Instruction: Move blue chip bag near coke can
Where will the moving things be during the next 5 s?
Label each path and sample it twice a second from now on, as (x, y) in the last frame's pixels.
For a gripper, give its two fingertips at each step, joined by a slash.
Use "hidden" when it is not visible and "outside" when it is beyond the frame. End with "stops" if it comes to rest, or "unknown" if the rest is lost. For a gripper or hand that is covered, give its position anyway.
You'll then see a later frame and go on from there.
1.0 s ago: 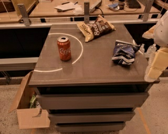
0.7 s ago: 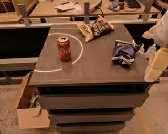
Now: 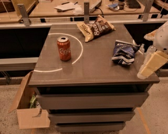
blue chip bag: (125, 53) (125, 53) (125, 53) (125, 53) (125, 53) (124, 52) (122, 49) (113, 44) (105, 42) (96, 44) (88, 47)
robot gripper: (145, 37)/(140, 76) (145, 37)/(133, 69) (142, 39)/(126, 66) (138, 42)/(122, 65) (135, 46)/(121, 66) (132, 50)/(122, 62) (129, 49)/(122, 58) (120, 43)/(115, 51) (113, 40)/(109, 49) (105, 41)/(101, 51) (97, 43)/(94, 53)

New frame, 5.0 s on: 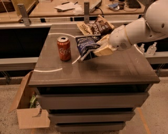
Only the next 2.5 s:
blue chip bag: (88, 47) (85, 51) (83, 55) (83, 58) stops
robot gripper: (97, 43)/(94, 53) (93, 46)/(90, 56) (90, 48)/(88, 62) (96, 42)/(93, 70) (109, 42)/(103, 70) (118, 43)/(110, 69)

